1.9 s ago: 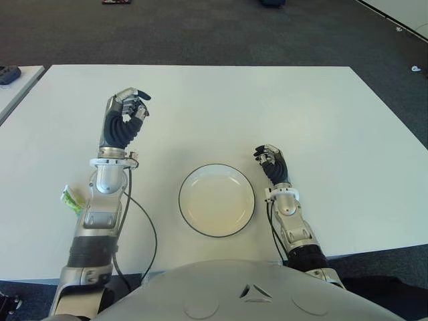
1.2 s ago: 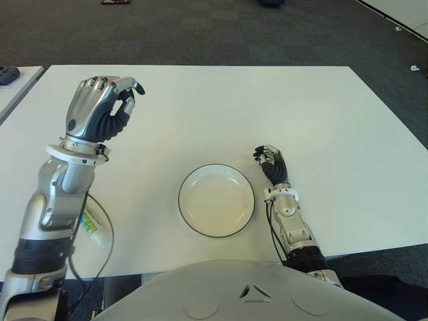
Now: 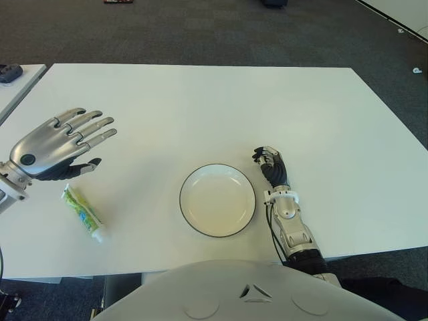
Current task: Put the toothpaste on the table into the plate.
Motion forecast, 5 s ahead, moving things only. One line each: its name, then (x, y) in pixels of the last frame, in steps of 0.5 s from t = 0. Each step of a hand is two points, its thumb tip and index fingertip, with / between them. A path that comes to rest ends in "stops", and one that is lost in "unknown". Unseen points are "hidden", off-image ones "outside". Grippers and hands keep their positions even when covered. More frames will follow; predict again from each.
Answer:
green toothpaste tube: (83, 213) (83, 213) (83, 213) (83, 213) (82, 216) (90, 210) (102, 199) (113, 190) (123, 183) (120, 185) (117, 186)
left robot hand: (101, 160)/(116, 131) (85, 185)/(102, 156) (73, 208)/(90, 179) (72, 230)/(90, 196) (71, 249)/(91, 213) (87, 240)/(104, 209) (103, 226)/(118, 197) (116, 215)/(129, 187) (124, 209)/(138, 182) (128, 208)/(138, 187) (131, 206)/(138, 192)

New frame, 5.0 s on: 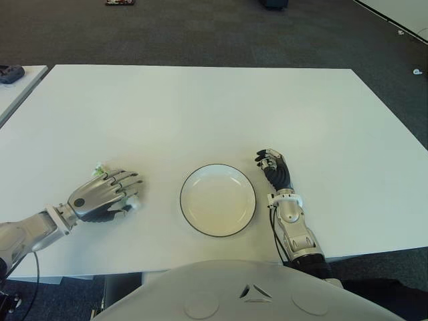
green toothpaste tube: (117, 186) (121, 180) (124, 177) (124, 175) (125, 170) (126, 160) (127, 149) hidden (128, 145) hidden hidden
left robot hand: (131, 206)/(138, 192) (127, 203)/(137, 191) (126, 201)/(136, 190) (127, 198)/(137, 187) (129, 191)/(139, 181) (139, 162)/(149, 157) (150, 127)/(160, 129) (181, 116)/(191, 121) (209, 119)/(218, 125) (206, 114)/(214, 120) (188, 108)/(191, 109)

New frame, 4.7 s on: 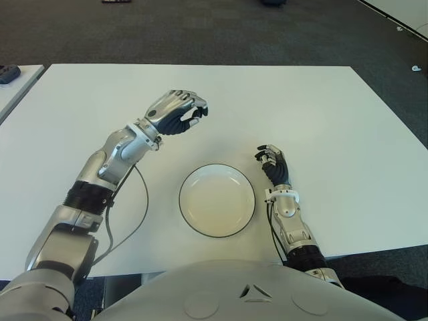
green toothpaste tube: hidden hidden (128, 145) (128, 145) (128, 145) (128, 145) (127, 145) (125, 142) (123, 139) stops
left robot hand: (199, 109)/(206, 115) (180, 107)/(181, 105) (171, 115)/(154, 102) (163, 128)/(140, 114) (155, 141)/(127, 126) (139, 151)/(108, 137) (123, 157)/(91, 145) (124, 152)/(94, 140) (125, 147)/(98, 134) (132, 142)/(108, 127) (143, 137)/(123, 118)

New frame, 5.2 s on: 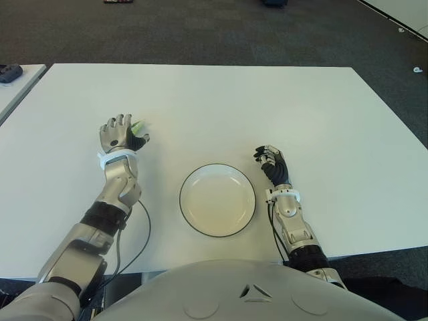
left robot hand: (148, 134)/(129, 114) (151, 135)/(139, 118) (153, 138)/(144, 126) (149, 141)/(139, 126) (141, 142)/(128, 125) (133, 142)/(116, 124) (132, 141)/(114, 123) (133, 142)/(116, 126) (133, 143)/(117, 127) (135, 143)/(121, 128) (133, 142)/(125, 129)

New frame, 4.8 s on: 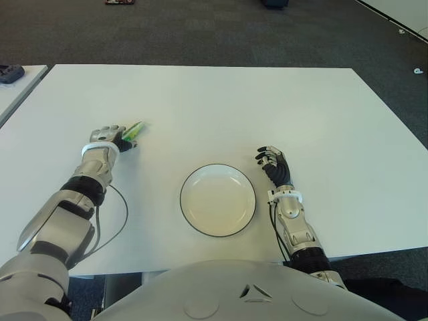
green toothpaste tube: (123, 139) (118, 138) (120, 138) (120, 138) (120, 138) (126, 136) (140, 125) (165, 121) (193, 126) (215, 148) (225, 170)
left robot hand: (136, 142)/(124, 128) (129, 142)/(127, 130) (130, 142)/(128, 130) (130, 142)/(128, 130) (131, 141)/(129, 130) (137, 138)/(136, 127) (150, 126)/(149, 115) (171, 122)/(177, 110) (196, 128)/(209, 116) (213, 149)/(228, 142) (221, 171)/(238, 165)

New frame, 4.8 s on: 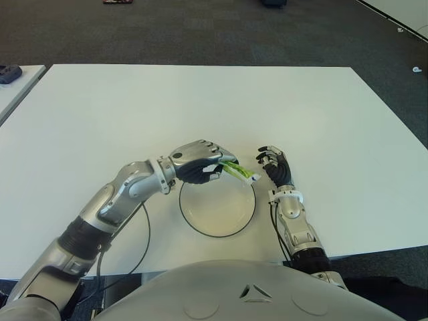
green toothpaste tube: (226, 167) (222, 176) (218, 185) (215, 195) (212, 196) stops
left robot hand: (221, 166)/(238, 162) (220, 178)/(239, 170) (220, 189)/(239, 177) (219, 201)/(239, 184) (221, 207)/(244, 177) (220, 195)/(239, 155) (216, 157)/(219, 109) (181, 126)/(167, 94) (166, 120)/(154, 106) (164, 131)/(150, 118) (166, 141)/(152, 128)

